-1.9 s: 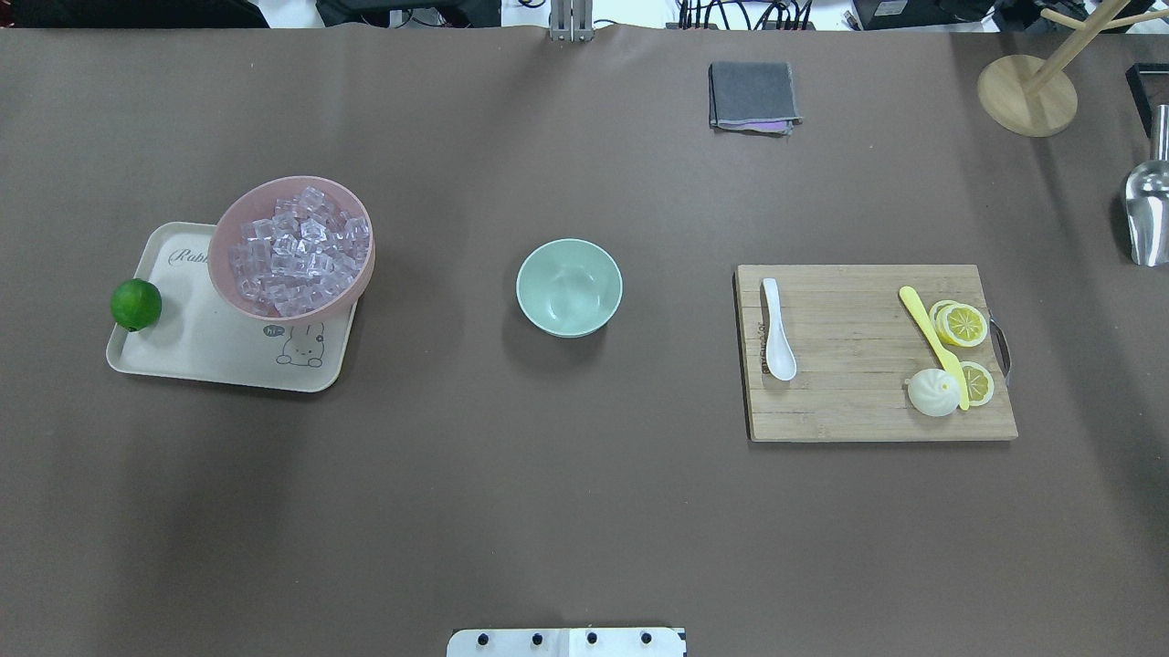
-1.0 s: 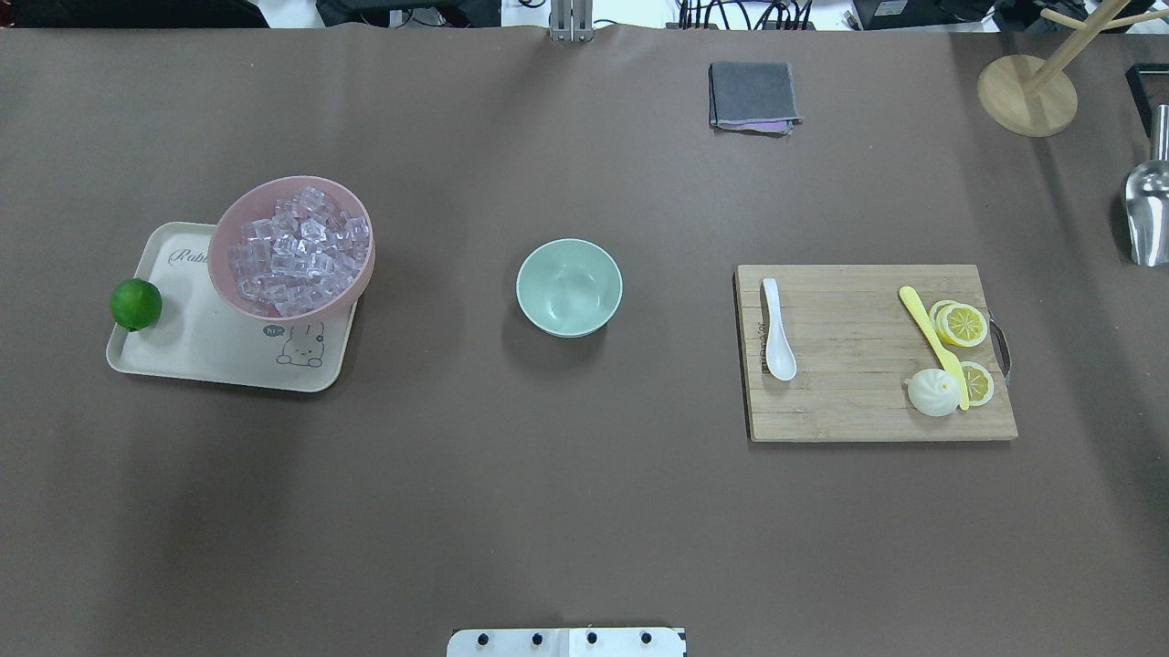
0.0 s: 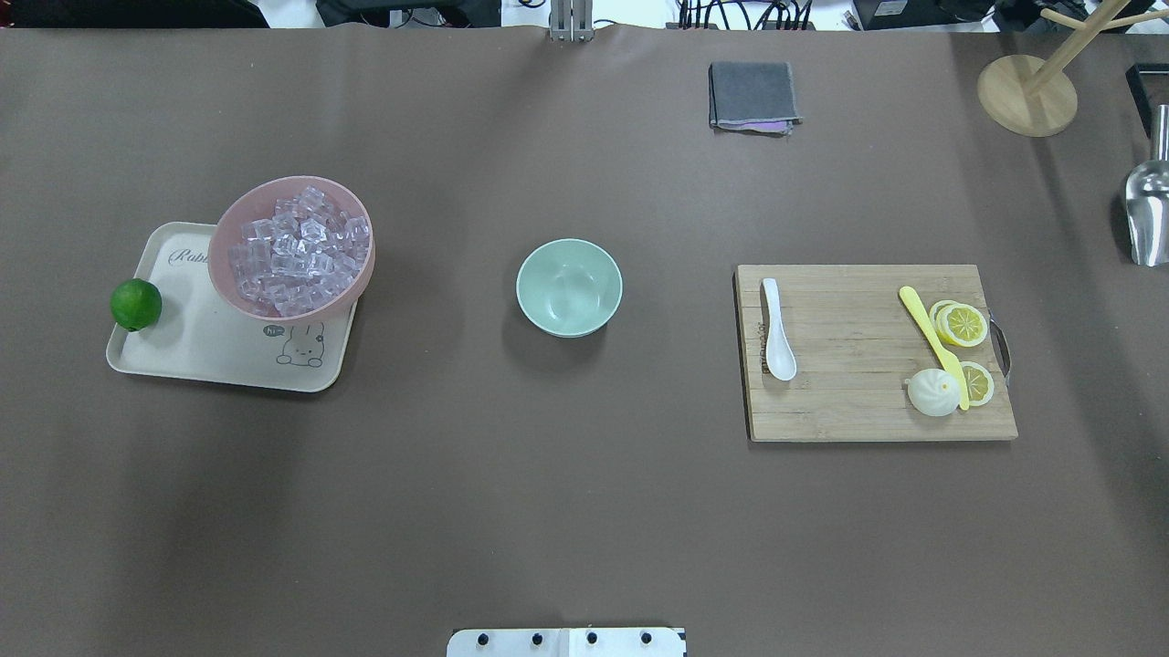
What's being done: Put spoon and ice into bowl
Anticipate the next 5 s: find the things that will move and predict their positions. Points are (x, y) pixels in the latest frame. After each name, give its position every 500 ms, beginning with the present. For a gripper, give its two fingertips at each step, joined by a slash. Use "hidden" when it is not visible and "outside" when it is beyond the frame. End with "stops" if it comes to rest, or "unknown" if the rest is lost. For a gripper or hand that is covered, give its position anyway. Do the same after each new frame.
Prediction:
robot's left gripper: outside outside outside outside outside outside outside outside/(26, 183) (115, 130)/(175, 151) (217, 157)/(285, 165) (281, 206)/(348, 215)

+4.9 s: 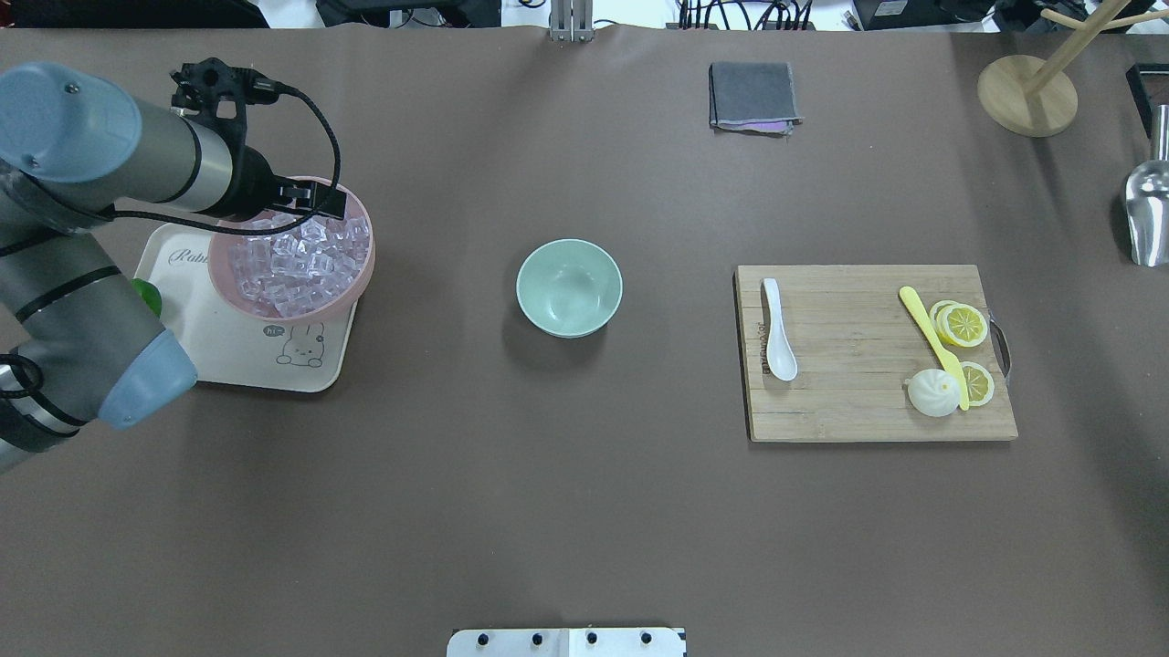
robot's left gripper: (274, 201)/(342, 210) (284, 215)/(349, 227) (289, 216)/(349, 229) (303, 214)/(353, 225) (308, 207)/(347, 216) (293, 192)/(333, 202) (293, 197)/(333, 207) (296, 205)/(335, 215) (300, 213)/(339, 224) (296, 219)/(332, 229) (308, 232)/(327, 236)
robot's right gripper: outside (1126, 230)/outside (1101, 236)/(1163, 245) (1081, 241)/(1144, 250) (1067, 244)/(1129, 252) (1055, 245)/(1118, 254) (1042, 251)/(1107, 260) (1038, 248)/(1102, 256) (1021, 243)/(1086, 253) (999, 240)/(1065, 250) (990, 241)/(1055, 250)

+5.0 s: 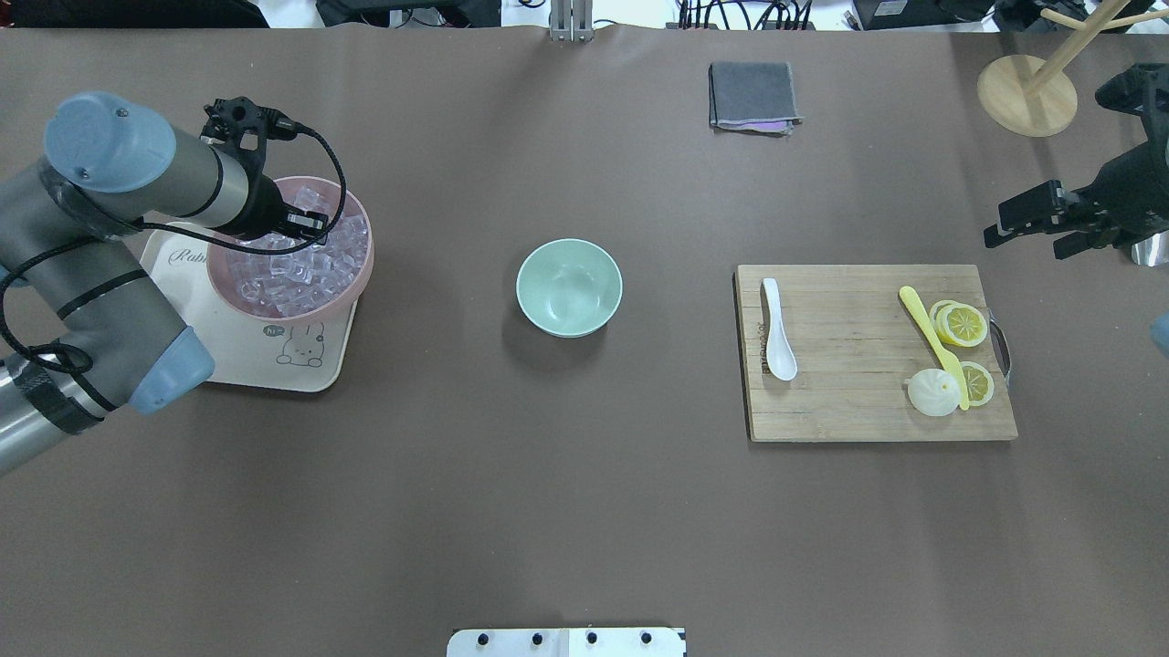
white ceramic spoon: (778, 334) (778, 334) (778, 334) (778, 334) (778, 334) (778, 334) (778, 334) (778, 326) (772, 304) (761, 283) (750, 269)
clear ice cube: (316, 232) (303, 217) (327, 182) (357, 170) (426, 189) (459, 201) (465, 209) (489, 226) (533, 254) (557, 274) (571, 295)
robot's left gripper: (308, 232)/(327, 236) (296, 212)/(317, 215) (294, 164)/(316, 164) (386, 171)/(408, 168) (444, 190)/(466, 186) (451, 197)/(472, 193) (457, 206)/(479, 203) (474, 217)/(496, 213) (522, 260)/(544, 257) (537, 284)/(559, 281) (534, 277)/(575, 273)
robot's right gripper: (988, 241)/(1053, 250) (946, 246)/(1012, 255) (859, 279)/(926, 288) (775, 310)/(843, 318) (764, 297)/(824, 297) (757, 299)/(806, 297) (759, 315)/(788, 313) (765, 308)/(776, 307) (756, 276)/(768, 275) (745, 249)/(757, 250) (737, 242)/(749, 243)

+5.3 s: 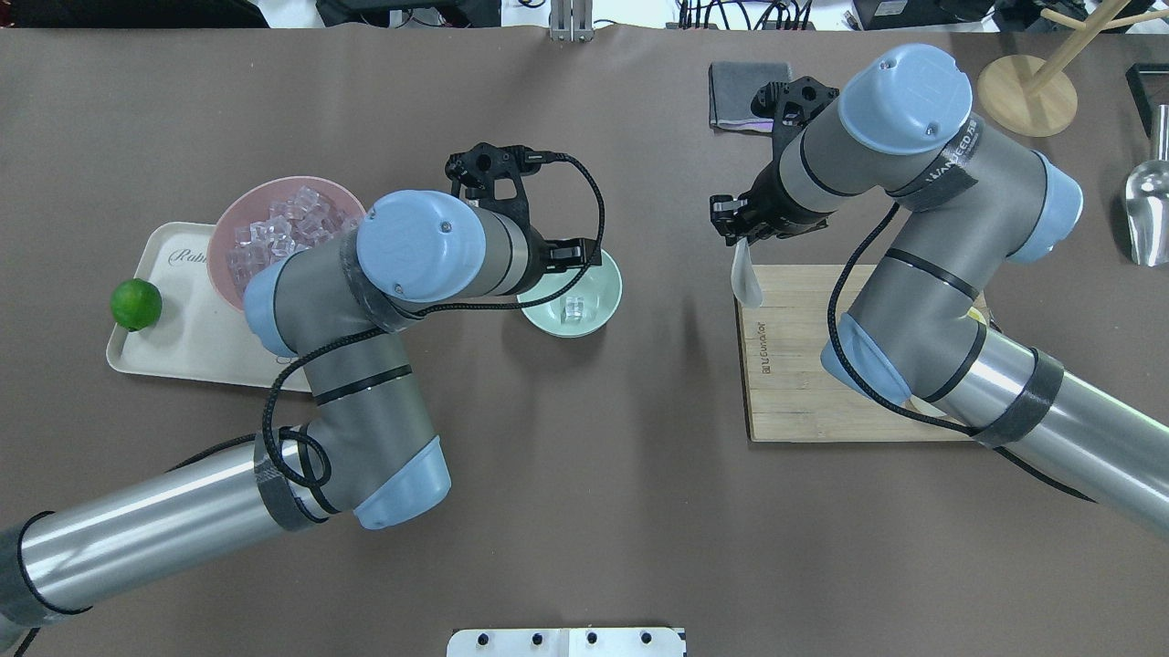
white ceramic spoon: (743, 265) (704, 262) (620, 269) (583, 273) (580, 268) (565, 277) stops
robot's left gripper: (513, 261)/(582, 256) (385, 152)/(459, 167) (136, 52)/(206, 97) outside/(41, 88) outside/(14, 105) outside/(9, 115) outside outside outside outside outside
robot's right gripper: (730, 240)/(743, 240) (690, 233)/(702, 234) (617, 240)/(629, 242) (581, 237)/(593, 240) (585, 233)/(597, 235) (549, 226)/(602, 238) (648, 212)/(722, 214) (883, 166)/(957, 156) (1106, 156)/outside outside outside

